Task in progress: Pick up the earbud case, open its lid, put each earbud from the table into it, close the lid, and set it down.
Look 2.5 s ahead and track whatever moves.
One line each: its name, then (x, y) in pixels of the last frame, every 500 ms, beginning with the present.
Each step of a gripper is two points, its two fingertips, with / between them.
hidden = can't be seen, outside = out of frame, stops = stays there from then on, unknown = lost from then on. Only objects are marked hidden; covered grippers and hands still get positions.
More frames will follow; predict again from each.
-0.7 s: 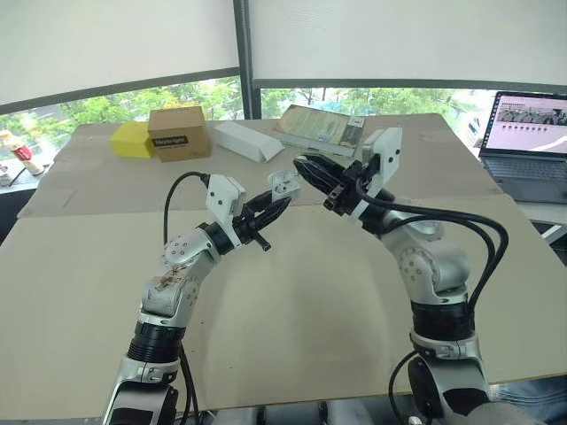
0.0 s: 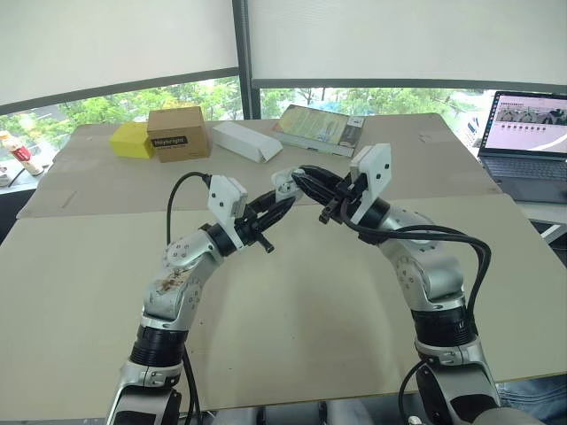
white earbud case: (286, 185) (285, 185) (296, 203) (298, 222) (297, 240) (297, 258)
white earbud: (298, 172) (289, 184) (302, 204) hidden hidden hidden
left gripper: (295, 197)/(283, 189) (293, 198)/(281, 189) (301, 218)/(290, 207) (302, 232)/(293, 224) (301, 246)/(294, 240) (300, 260)/(295, 257)
right gripper: (292, 175)/(299, 167) (288, 187)/(308, 167) (320, 196)/(334, 182) (325, 217)/(339, 199) (324, 242)/(338, 216) (322, 267)/(338, 234)

